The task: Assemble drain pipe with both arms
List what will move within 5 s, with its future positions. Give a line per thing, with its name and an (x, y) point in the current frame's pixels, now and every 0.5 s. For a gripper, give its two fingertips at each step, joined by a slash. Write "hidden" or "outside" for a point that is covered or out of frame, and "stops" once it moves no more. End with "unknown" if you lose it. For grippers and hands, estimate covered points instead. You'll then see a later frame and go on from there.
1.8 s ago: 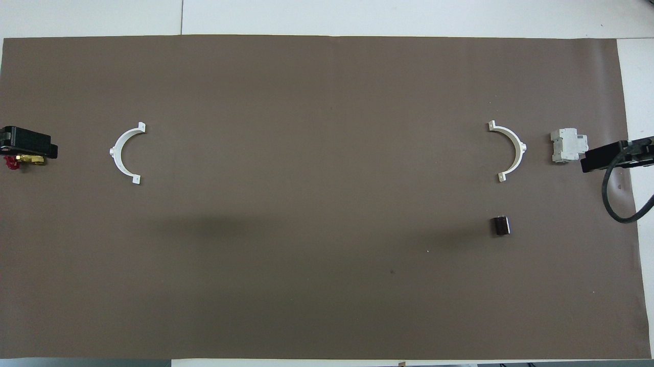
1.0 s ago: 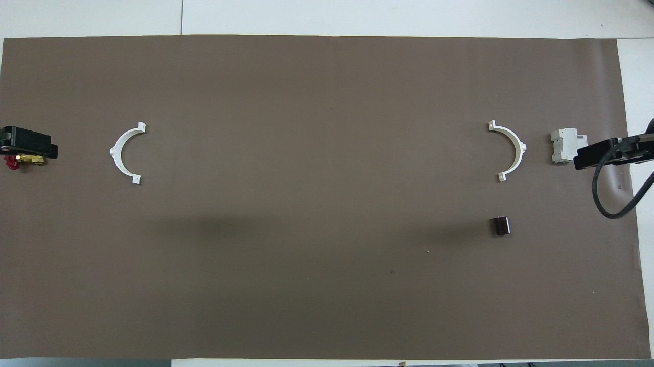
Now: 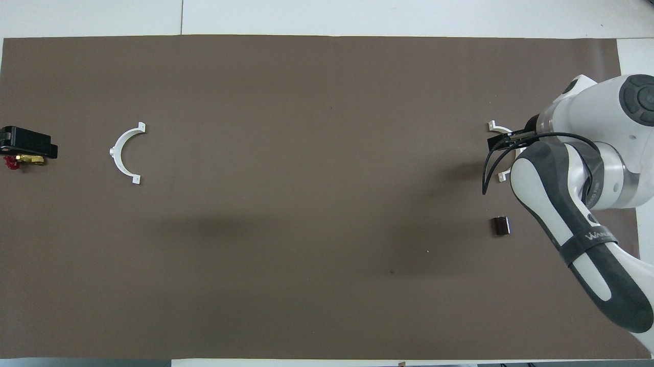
white half-ring pipe clamp: (508, 151) (508, 151) (508, 151) (508, 151) (475, 148) (402, 142) (346, 144) (325, 154) (323, 161) stops
robot's left gripper: (50, 151)/outside (50, 151)/outside (50, 151)/outside (50, 151)/outside (50, 151)/outside (50, 151)/outside (50, 151)/outside (50, 152)/outside (53, 147)/outside (63, 153)/(15, 151) (97, 148)/(56, 146)
robot's right gripper: (532, 140)/(493, 146) (535, 144)/(504, 150) (533, 140)/(509, 147) (526, 141)/(506, 145) (521, 142)/(511, 145) (456, 123)/(448, 124) (347, 147)/(339, 147) (337, 153)/(330, 154) (336, 157)/(326, 158) (351, 133)/(315, 139) (519, 108)/(470, 103)

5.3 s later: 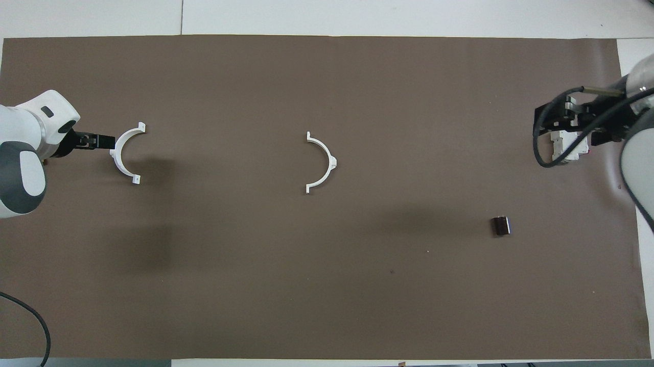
white half-ring pipe clamp: (128, 153) (128, 153) (131, 151) (139, 145) (186, 133) (251, 139) (284, 149) (290, 159) stops
robot's left gripper: (109, 142)/(71, 140) (124, 145)/(90, 143) (124, 150)/(101, 150) (126, 147)/(118, 148) (173, 131)/(164, 131) (249, 134)/(241, 134) (272, 147)/(265, 147) (280, 158)/(272, 157) stops
robot's right gripper: (592, 139)/(537, 130) (647, 166)/(588, 161) (637, 161)/(577, 159) (640, 167)/(581, 166) (645, 171)/(587, 168) (651, 172)/(593, 168) stops

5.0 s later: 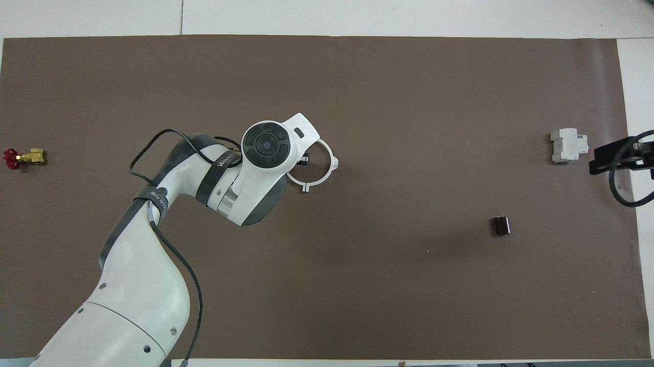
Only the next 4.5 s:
robot's left gripper: (284, 158)/(277, 157) (289, 157)/(273, 155) (276, 142)/(239, 142) (187, 132)/(145, 139) (101, 150)/(53, 154) (35, 151)/outside (26, 151)/outside (33, 161)/outside stops

